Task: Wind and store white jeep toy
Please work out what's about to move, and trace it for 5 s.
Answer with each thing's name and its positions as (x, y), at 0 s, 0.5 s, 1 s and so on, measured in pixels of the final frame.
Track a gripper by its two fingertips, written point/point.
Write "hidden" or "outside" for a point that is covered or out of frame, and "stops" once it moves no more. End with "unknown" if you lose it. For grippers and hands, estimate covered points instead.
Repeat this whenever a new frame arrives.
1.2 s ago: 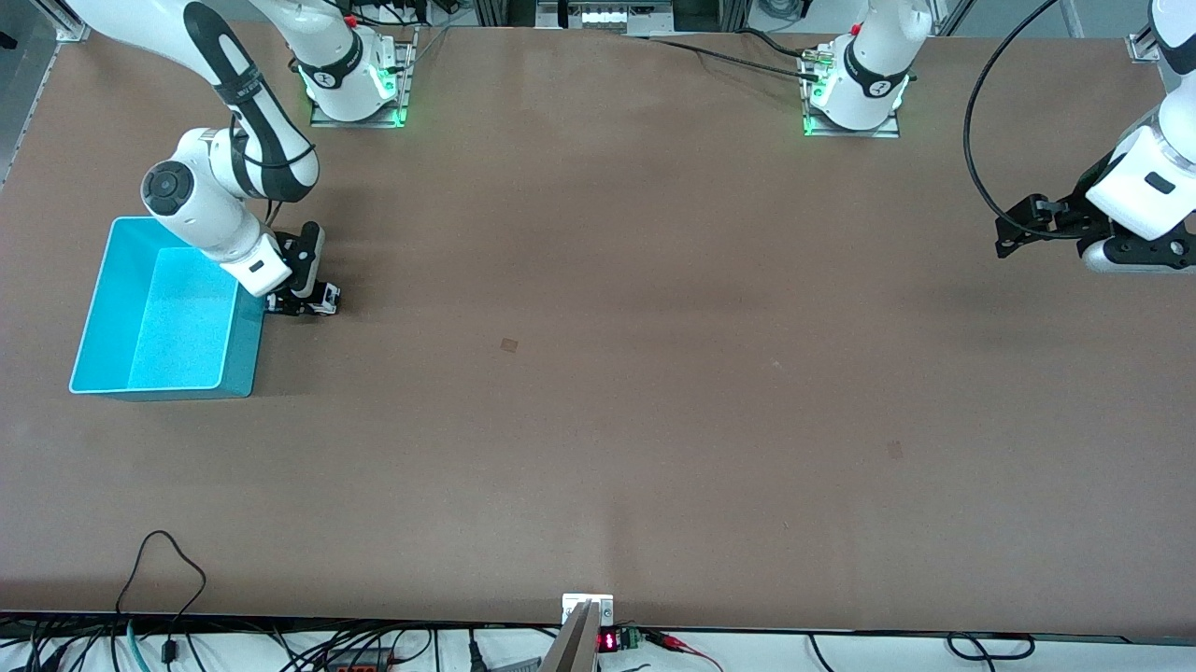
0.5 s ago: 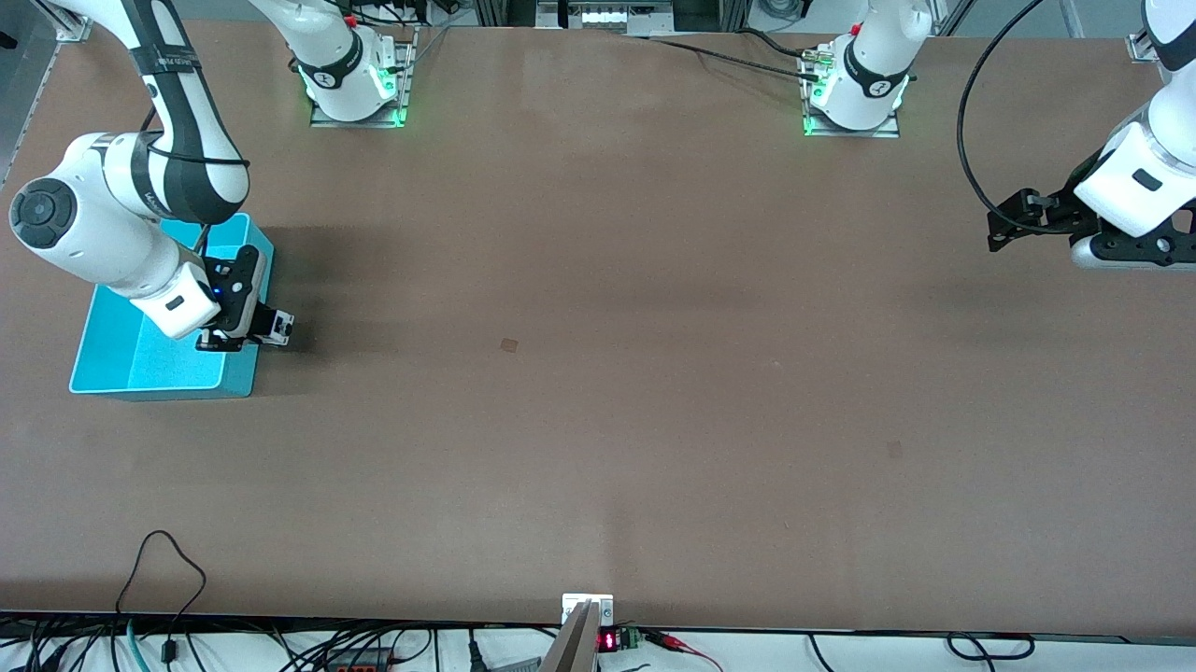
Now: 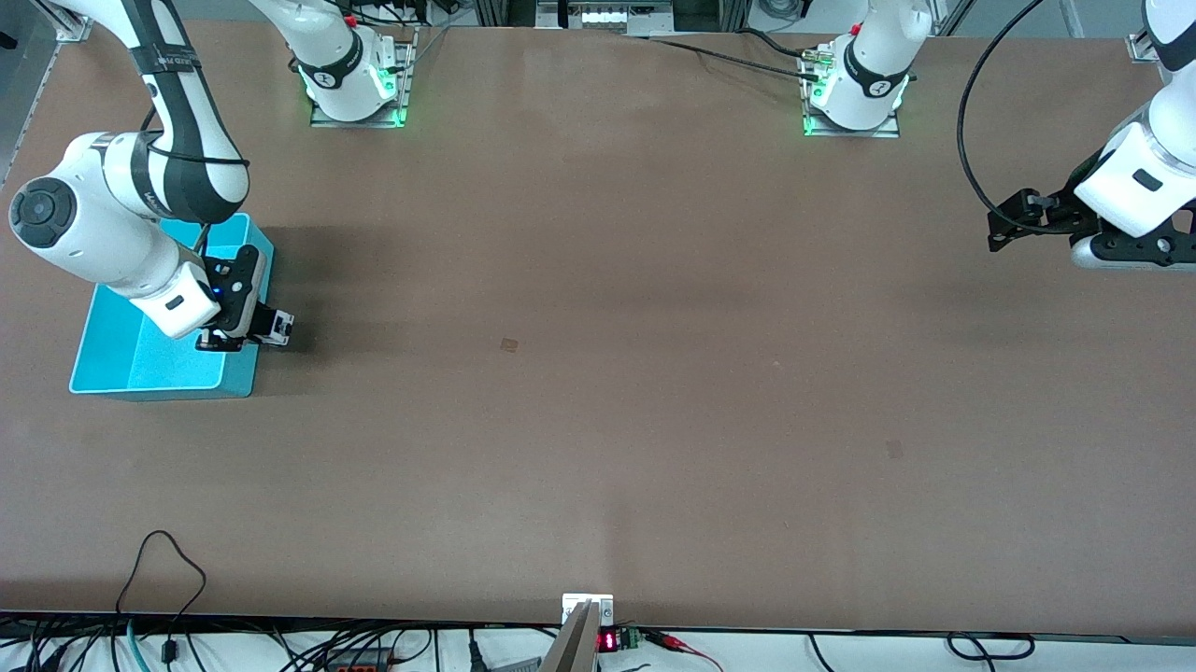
white toy jeep: (262, 327) (251, 324) (217, 320) (189, 311) (186, 289) (189, 286) (195, 290) (206, 295) stops
robot's right gripper: (298, 313)/(303, 288) (258, 337)/(266, 309) (176, 329)/(194, 301) (175, 316)/(199, 293) (169, 292)/(198, 284) (158, 294)/(187, 292) (180, 295)/(207, 295) (184, 298)/(217, 298) (120, 290)/(175, 288) (70, 291)/(140, 284) (82, 269)/(156, 264)

